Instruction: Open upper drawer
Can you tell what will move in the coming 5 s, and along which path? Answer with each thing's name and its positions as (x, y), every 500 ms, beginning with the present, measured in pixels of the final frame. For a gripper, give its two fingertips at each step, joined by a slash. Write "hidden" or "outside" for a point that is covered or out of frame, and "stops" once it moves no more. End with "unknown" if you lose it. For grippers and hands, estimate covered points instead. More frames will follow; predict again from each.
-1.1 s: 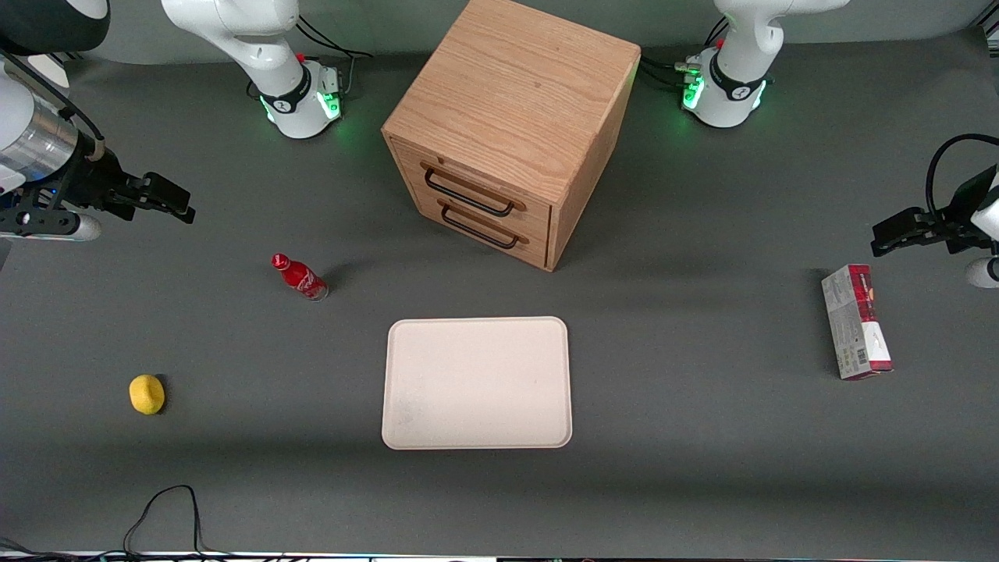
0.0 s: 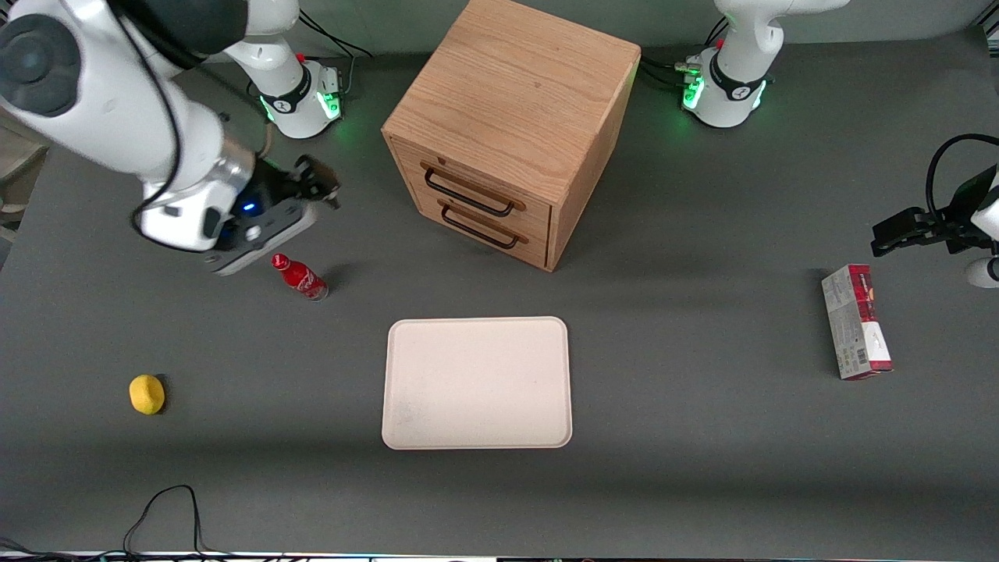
wooden upper drawer with black handle: (501, 139) (501, 139) (501, 139) (501, 139) (500, 141) (495, 149) (465, 201) (446, 235) (442, 242) stops
gripper: (281, 237)/(334, 205) (368, 195)/(401, 144) (422, 228)/(444, 179) (440, 240)/(460, 194) (446, 241)/(465, 196) (439, 258)/(458, 213) (415, 313)/(438, 269) (373, 350)/(402, 307) (344, 350)/(376, 305) (223, 305)/(273, 277) (160, 221)/(215, 216)

